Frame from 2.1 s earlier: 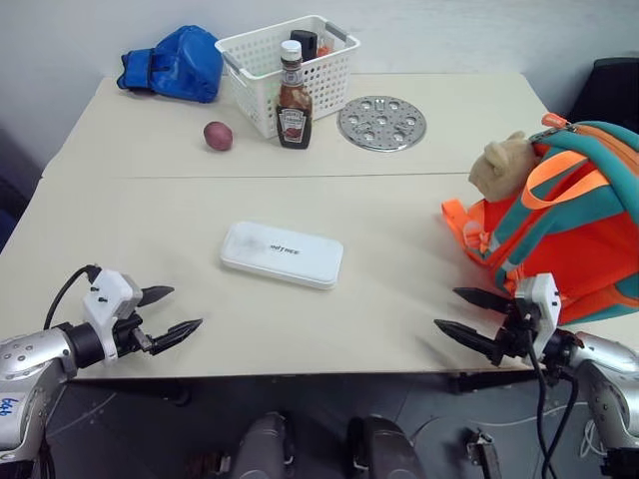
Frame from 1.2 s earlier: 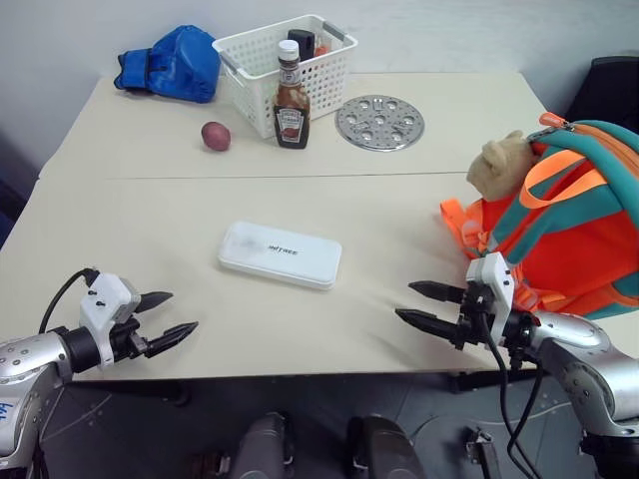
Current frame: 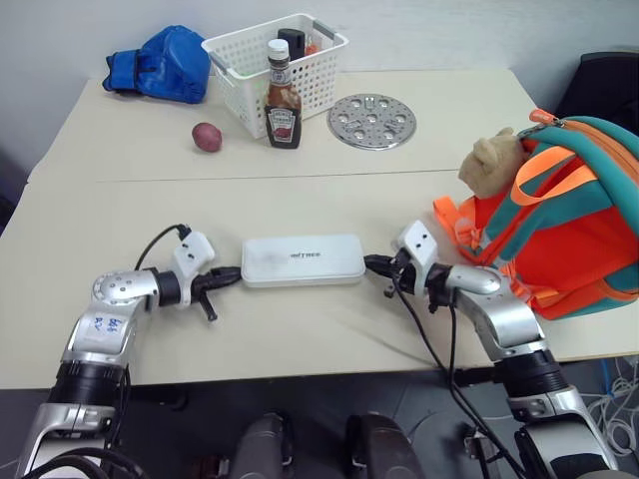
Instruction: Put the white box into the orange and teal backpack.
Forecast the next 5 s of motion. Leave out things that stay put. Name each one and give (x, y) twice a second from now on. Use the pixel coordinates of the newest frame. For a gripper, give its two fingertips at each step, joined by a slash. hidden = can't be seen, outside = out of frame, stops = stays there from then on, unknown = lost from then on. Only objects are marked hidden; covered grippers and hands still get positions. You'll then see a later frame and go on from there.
white box: (303, 260) (310, 266) (315, 265) (314, 263) (313, 251) (308, 242) (301, 234) (287, 221) (243, 197) (213, 181) (244, 177)
orange and teal backpack: (569, 224) (569, 224) (569, 224) (569, 224) (569, 224) (570, 221) (571, 217) (569, 212) (541, 200) (462, 209) (423, 223)
tan plush keychain: (493, 165) (493, 165) (493, 165) (493, 165) (493, 165) (497, 164) (501, 163) (505, 154) (457, 152) (378, 202) (351, 239)
left gripper: (245, 269)/(245, 274) (219, 279)/(229, 290) (242, 278)/(250, 277) (276, 271)/(287, 262) (292, 261)/(303, 253) (285, 254)/(296, 249) (276, 247)/(286, 244) (264, 235)/(274, 233) (226, 211)/(236, 209) (199, 196)/(208, 194) (220, 198)/(230, 197)
right gripper: (362, 258)/(362, 261) (373, 253)/(373, 256) (371, 259)/(371, 262) (370, 261)/(370, 264) (368, 267)/(368, 271) (435, 257)/(417, 259) (517, 239)/(476, 240) (496, 213)/(477, 209) (449, 212)/(439, 213) (430, 256)/(424, 262) (423, 292)/(419, 300)

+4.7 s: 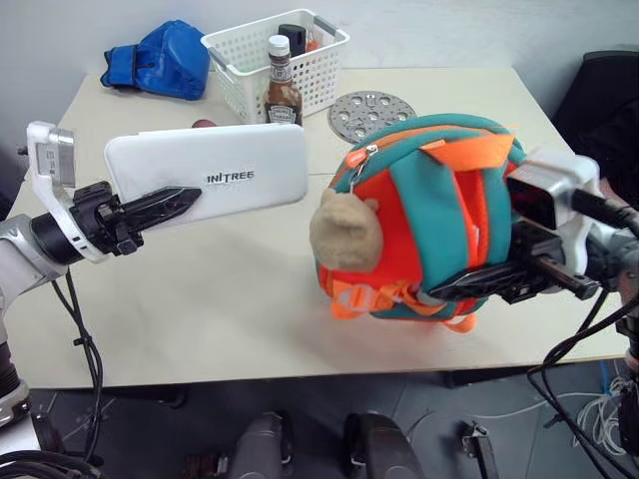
white box: (207, 177) (269, 178) hidden hidden hidden hidden hidden hidden hidden hidden hidden
orange and teal backpack: (419, 219) (425, 226) (429, 228) (434, 231) (429, 229) (424, 226) (422, 226) (422, 226) (408, 228) (394, 230) (400, 229)
tan plush keychain: (345, 233) (355, 243) (344, 244) (332, 244) (329, 242) (333, 237) (340, 240) (338, 238) (288, 228) (256, 255) (275, 276)
left gripper: (193, 194)/(202, 191) (239, 202)/(250, 201) (304, 208)/(313, 210) (370, 215)/(376, 220) (354, 203)/(365, 236) (310, 196)/(326, 246) (325, 214)/(341, 263) (326, 226)/(336, 256) (274, 219)/(280, 239) (244, 244)/(248, 263) (263, 263)/(269, 281)
right gripper: (430, 284)/(426, 292) (417, 297)/(413, 304) (414, 304)/(410, 311) (411, 311)/(407, 318) (397, 306)/(393, 312) (383, 298)/(379, 304) (379, 295)/(375, 301) stops

